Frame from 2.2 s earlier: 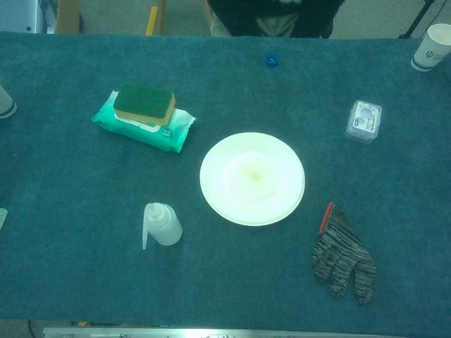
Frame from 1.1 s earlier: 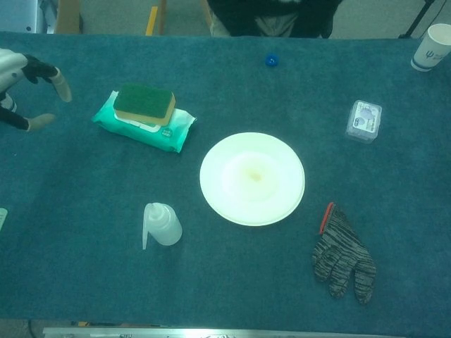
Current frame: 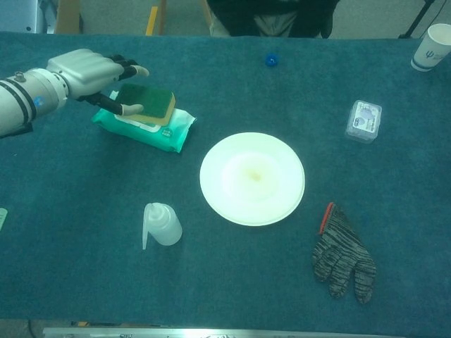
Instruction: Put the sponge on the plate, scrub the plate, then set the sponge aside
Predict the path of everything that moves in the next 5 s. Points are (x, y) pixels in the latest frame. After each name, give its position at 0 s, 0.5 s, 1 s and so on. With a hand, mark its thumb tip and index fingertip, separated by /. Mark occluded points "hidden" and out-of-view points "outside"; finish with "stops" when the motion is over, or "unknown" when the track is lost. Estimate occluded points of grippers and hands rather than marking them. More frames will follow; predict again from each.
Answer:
green and yellow sponge: (144, 105) (144, 105) (144, 105) (144, 105) (144, 105) (144, 104) (144, 103) (156, 120) (181, 143) (207, 160) (226, 169)
left robot hand: (142, 108)/(147, 74) (144, 109)/(145, 77) (114, 120)/(144, 79) (112, 121)/(147, 80) (117, 118)/(145, 84) (120, 115)/(142, 87) (121, 115)/(140, 86) (130, 131)/(153, 100) (153, 152)/(181, 121) (180, 165)/(209, 137) (199, 173)/(229, 147)

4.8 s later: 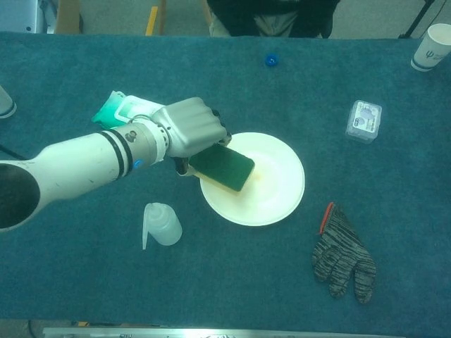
green and yellow sponge: (221, 168) (232, 171) (245, 172) stops
left robot hand: (195, 171)/(223, 146) (205, 174)/(235, 148) (218, 173)/(240, 136) (187, 137)/(208, 95) (126, 101)/(141, 51) (96, 82)/(104, 27) (92, 65)/(98, 26) (92, 66)/(103, 38) (99, 79)/(113, 50) (102, 87)/(117, 58) (98, 88)/(114, 60)
right robot hand: outside outside outside outside (397, 86)/(396, 57) (348, 117)/(352, 80) (305, 140)/(315, 108) (275, 160)/(284, 128) (270, 177)/(270, 140) (263, 190)/(259, 149) (258, 195)/(255, 154)

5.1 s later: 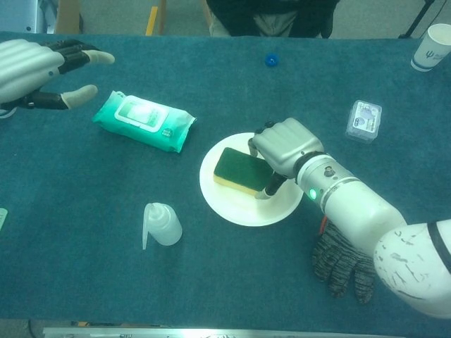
green and yellow sponge: (244, 173) (244, 173) (245, 172) (246, 153) (262, 157) (276, 158) (279, 166) (276, 164) (282, 160) (272, 167) (266, 167)
white plate: (252, 179) (252, 179) (252, 179) (252, 179) (252, 179) (252, 179) (252, 180) (250, 180) (250, 180) (247, 181) (243, 182)
right robot hand: (256, 196)/(254, 155) (260, 196)/(256, 155) (264, 195)/(252, 154) (268, 168)/(252, 134) (287, 168)/(266, 137) (302, 168)/(280, 138) (304, 175)/(283, 147) (300, 170)/(277, 144) (308, 165)/(282, 140) (297, 172)/(271, 147) (291, 172)/(265, 147)

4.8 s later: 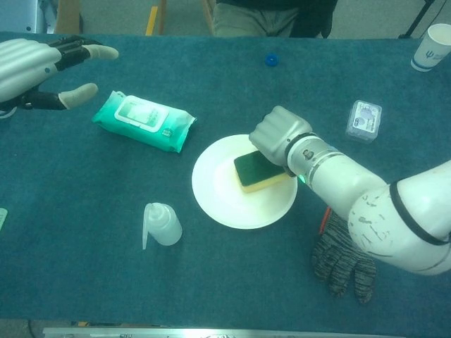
green and yellow sponge: (262, 170) (273, 164) (268, 166) (252, 174) (268, 155) (268, 147) (265, 138) (283, 124) (301, 122) (307, 124) (307, 124)
white plate: (245, 182) (242, 182) (242, 182) (233, 187) stops
left robot hand: (97, 87)/(117, 55) (100, 89)/(121, 55) (98, 88)/(120, 53) (90, 86)/(112, 51) (98, 88)/(120, 51) (101, 88)/(122, 51) (98, 88)/(119, 50) (97, 90)/(118, 52) (96, 89)/(117, 52) (75, 80)/(90, 41) outside
right robot hand: (287, 174)/(261, 149) (297, 168)/(271, 144) (293, 170)/(266, 146) (277, 177)/(249, 154) (294, 160)/(266, 136) (294, 152)/(267, 127) (291, 144)/(266, 118) (307, 133)/(285, 104) (320, 132)/(295, 86) (351, 120)/(328, 54) outside
human hand on the left: outside outside outside outside outside outside (277, 32)/(273, 36) (271, 35)/(267, 39) (268, 37)/(264, 42) (267, 30)/(266, 38) (271, 29)/(269, 38)

